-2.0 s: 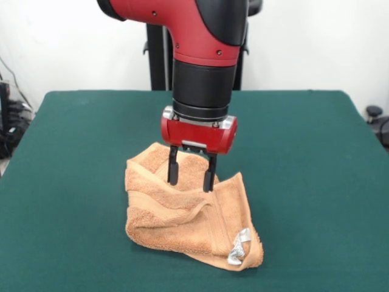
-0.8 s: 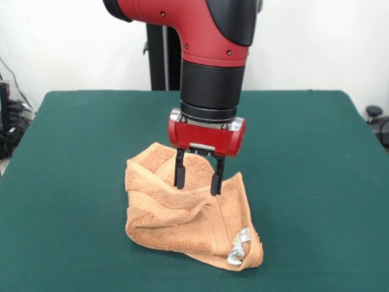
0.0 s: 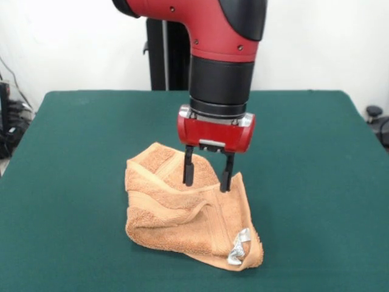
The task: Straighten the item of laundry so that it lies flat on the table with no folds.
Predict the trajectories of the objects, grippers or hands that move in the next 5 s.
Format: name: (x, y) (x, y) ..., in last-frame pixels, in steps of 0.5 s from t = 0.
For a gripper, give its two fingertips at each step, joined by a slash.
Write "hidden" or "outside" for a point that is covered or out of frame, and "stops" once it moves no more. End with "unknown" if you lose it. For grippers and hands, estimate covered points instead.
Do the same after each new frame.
gripper: (223, 192)/(196, 187) (241, 183)/(213, 178) (251, 179)/(222, 174) (251, 178)/(222, 173) (251, 179)/(222, 174) (250, 180)/(222, 175) (250, 184)/(222, 179) (251, 190)/(224, 186) (251, 193)/(226, 189) stops

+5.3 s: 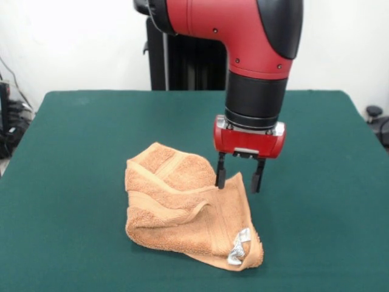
gripper: (253, 193)/(228, 189) (258, 194)/(233, 190) (257, 198)/(232, 194) (257, 201)/(232, 197) (256, 201)/(232, 197) (257, 201)/(232, 197) (257, 199)/(232, 196) (257, 199)/(232, 196) (250, 198)/(239, 196) (244, 197)/(244, 197) (244, 197)/(244, 197)

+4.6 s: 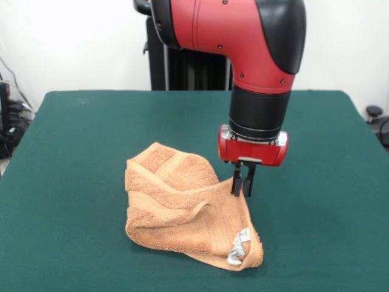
orange towel: (190, 208) (190, 208) (189, 206) (181, 201) (171, 198) (163, 195) (160, 194) (160, 195) (159, 193) (148, 195) (135, 199)
gripper: (244, 197)/(244, 197) (244, 197)/(244, 197) (239, 186)/(239, 186) (209, 165)/(209, 165) (178, 155)/(178, 155) (155, 146)/(155, 146) (144, 145)/(144, 145) (136, 151)/(136, 151) (135, 146)/(135, 146) (126, 139)/(126, 139) (108, 148)/(108, 148)

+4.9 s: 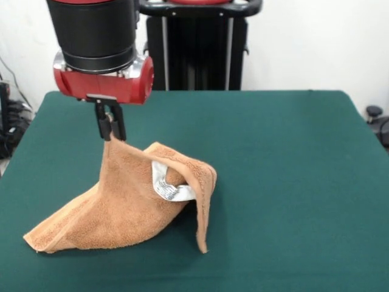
orange towel: (136, 198) (131, 200) (134, 203) (134, 203) (126, 213) (118, 232) (117, 253) (117, 257) (117, 256) (120, 249) (123, 235)
gripper: (116, 142)/(116, 142) (103, 152)/(103, 152) (108, 165)/(108, 165) (130, 170)/(130, 170) (130, 174)/(130, 174) (114, 180)/(114, 180) (90, 222)/(90, 222) (102, 230)/(102, 230) (101, 226)/(101, 226) (107, 219)/(107, 219) (130, 184)/(130, 184)

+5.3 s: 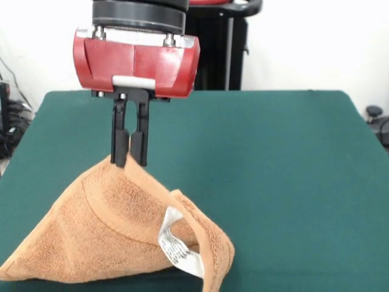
orange towel: (124, 229) (129, 218) (133, 214) (137, 214) (144, 204) (160, 185) (174, 177) (178, 182) (182, 192) (189, 196) (198, 189)
gripper: (135, 166)/(135, 166) (144, 146)/(144, 146) (153, 136)/(153, 136) (163, 137)/(163, 137) (173, 118)/(173, 118) (186, 75)/(186, 75) (198, 55)/(198, 55) (208, 66)/(208, 66) (223, 83)/(223, 83) (248, 104)/(248, 104) (261, 111)/(261, 111)

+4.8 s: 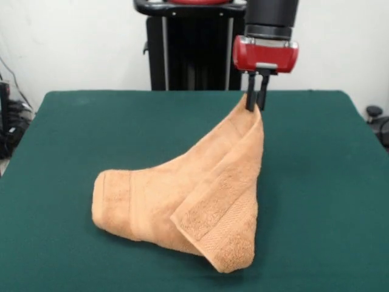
orange towel: (194, 193) (210, 183) (226, 176) (230, 176) (229, 176) (233, 176) (243, 176) (250, 176) (253, 176) (254, 177) (254, 181)
gripper: (258, 111)/(258, 111) (274, 111)/(274, 111) (303, 111)/(303, 111) (302, 114)/(302, 114) (301, 118)/(301, 118) (317, 124)/(317, 124) (335, 128)/(335, 128) (355, 134)/(355, 134) (355, 134)/(355, 134) (357, 131)/(334, 125) (344, 128)/(318, 121)

